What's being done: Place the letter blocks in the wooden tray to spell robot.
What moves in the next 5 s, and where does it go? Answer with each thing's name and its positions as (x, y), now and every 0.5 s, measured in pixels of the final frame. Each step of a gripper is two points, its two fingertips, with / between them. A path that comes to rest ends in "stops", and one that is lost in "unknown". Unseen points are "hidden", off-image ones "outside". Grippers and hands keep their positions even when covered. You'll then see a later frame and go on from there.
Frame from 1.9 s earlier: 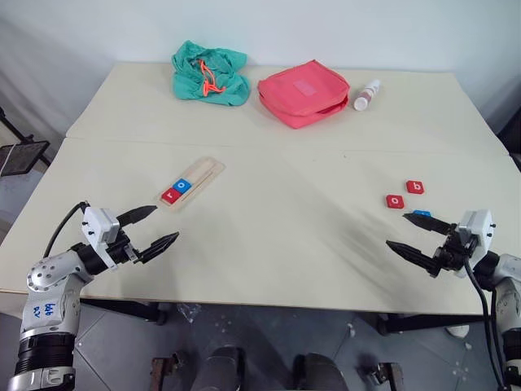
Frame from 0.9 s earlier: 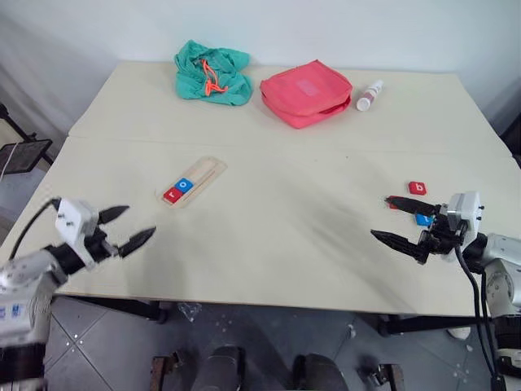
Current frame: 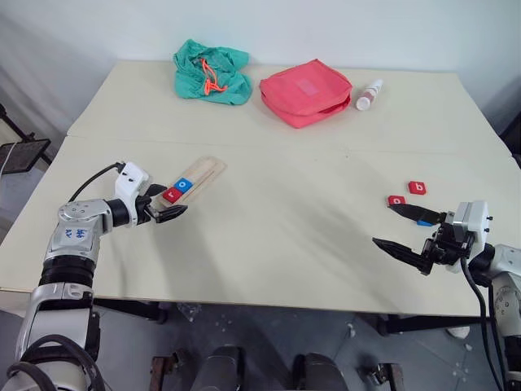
wooden tray: (191, 183) (194, 182) (240, 204) (286, 226) (317, 239) (320, 251) (319, 249) (317, 248) stops
red letter r block: (173, 195) (173, 194) (213, 210) (253, 226) (280, 235) (285, 245) (286, 242) stops
blue letter o block: (183, 186) (186, 186) (228, 205) (271, 223) (300, 235) (304, 246) (304, 243) (303, 243) stops
left gripper: (168, 188)/(188, 207) (166, 188)/(186, 204) (211, 202)/(223, 223) (255, 216)/(260, 242) (285, 224)/(287, 253) (290, 232)/(290, 263) (292, 224)/(292, 259) (292, 210)/(291, 250) (269, 223)/(266, 262) (260, 227)/(258, 267) (257, 226)/(256, 267)
right gripper: (388, 206)/(372, 239) (389, 208)/(374, 239) (391, 214)/(379, 248) (394, 221)/(384, 256) (398, 223)/(389, 260) (399, 224)/(390, 261) (406, 223)/(394, 258) (447, 223)/(421, 246) (452, 226)/(417, 236) (457, 222)/(422, 229) (462, 184)/(425, 186)

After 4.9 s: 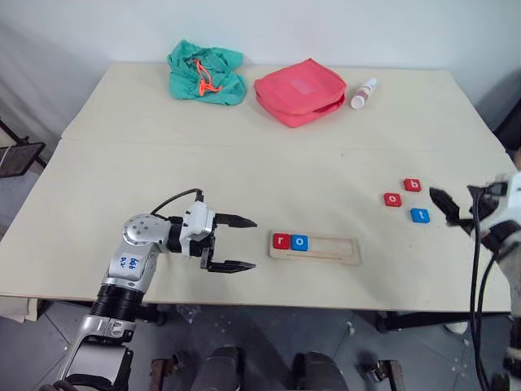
red letter b block: (413, 185) (413, 185) (413, 180) (413, 176) (408, 191) (400, 220) (391, 248) (389, 255) (390, 255) (389, 254) (364, 229)
left gripper: (257, 226)/(256, 266) (256, 230)/(255, 270) (256, 229)/(255, 271) (256, 229)/(256, 271) (253, 224)/(252, 266) (252, 222)/(251, 263) (252, 220)/(249, 260) (251, 220)/(248, 261) (249, 223)/(245, 264) (247, 222)/(244, 263) (247, 216)/(245, 256)
right gripper: (467, 187)/(430, 188) (440, 176)/(405, 178) (432, 174)/(404, 176) (425, 173)/(403, 174) (420, 187)/(396, 188) (411, 212)/(382, 212) (403, 237)/(368, 236) (397, 232)/(375, 253) (390, 233)/(387, 267) (387, 242)/(386, 263) (364, 220)/(360, 239)

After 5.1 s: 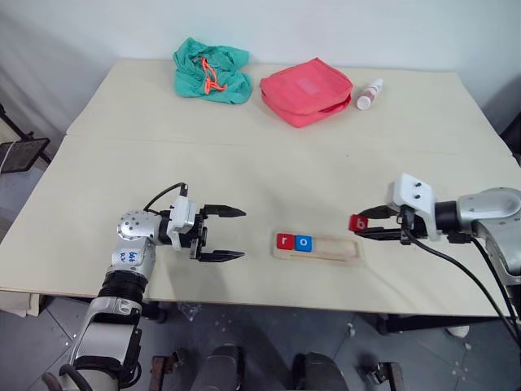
red letter b block: (358, 223) (339, 234) (324, 244) (325, 244) (321, 244) (317, 245) stops
right gripper: (358, 214)/(354, 233) (339, 224)/(336, 242) (323, 229)/(322, 254) (337, 227)/(333, 252) (331, 234)/(329, 247) (326, 239)/(326, 242) (387, 232)/(370, 241) (442, 231)/(405, 244) (445, 239)/(408, 250) (440, 228)/(403, 238) (414, 200)/(381, 206)

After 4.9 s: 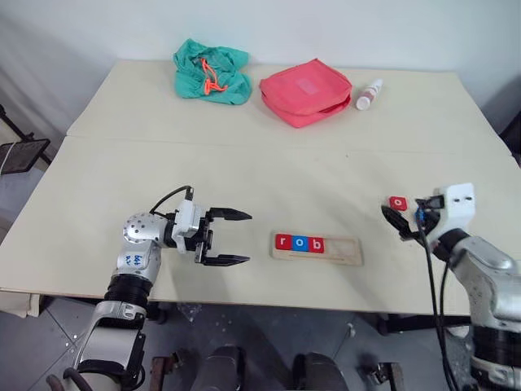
red letter o block: (398, 204) (395, 204) (392, 205) (391, 206) (390, 230) (388, 253) (389, 257) (390, 257) (389, 259) (379, 247) (355, 235)
right gripper: (415, 200)/(381, 206) (410, 201)/(381, 206) (404, 202)/(380, 206) (401, 204)/(381, 206) (402, 230)/(379, 228) (402, 256)/(377, 250) (402, 250)/(375, 256) (396, 238)/(377, 262) (391, 245)/(378, 266) (380, 238)/(371, 254) (353, 225)/(349, 243)

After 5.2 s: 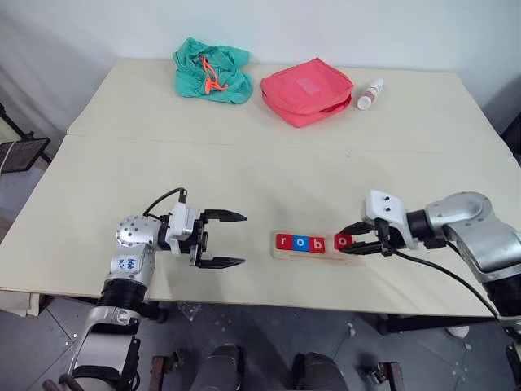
red letter o block: (344, 242) (338, 244) (339, 244) (337, 244) stops
left gripper: (247, 219)/(245, 261) (248, 219)/(246, 261) (249, 218)/(247, 260) (251, 217)/(250, 259) (252, 216)/(250, 258) (254, 213)/(253, 255) (255, 213)/(254, 255) (256, 214)/(255, 256) (256, 215)/(255, 256) (256, 217)/(254, 259) (254, 221)/(252, 263)
right gripper: (340, 232)/(339, 250) (333, 233)/(333, 253) (334, 223)/(333, 256) (344, 238)/(344, 246) (344, 241)/(344, 244) (342, 242)/(342, 245) (359, 223)/(359, 226) (426, 230)/(409, 235) (457, 239)/(418, 241) (445, 220)/(412, 220) (437, 219)/(414, 218)

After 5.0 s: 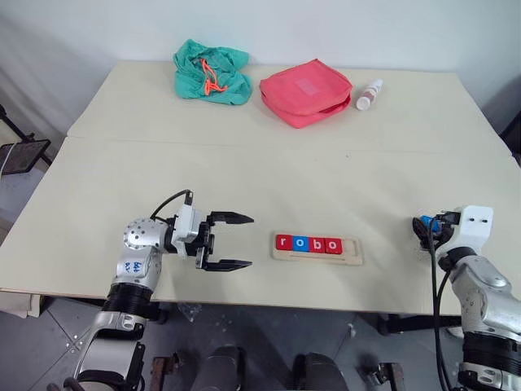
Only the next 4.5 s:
blue letter t block: (430, 223) (417, 233) (390, 255) (390, 256) (388, 256) (391, 257) (388, 252) (362, 238) (352, 244) (351, 247)
right gripper: (437, 219)/(414, 218) (426, 231)/(404, 228) (401, 251)/(379, 248) (408, 237)/(372, 244) (403, 239)/(387, 270) (392, 238)/(388, 271) (388, 244)/(385, 260) (363, 229)/(361, 247) (351, 235)/(352, 253) (348, 227)/(349, 261)

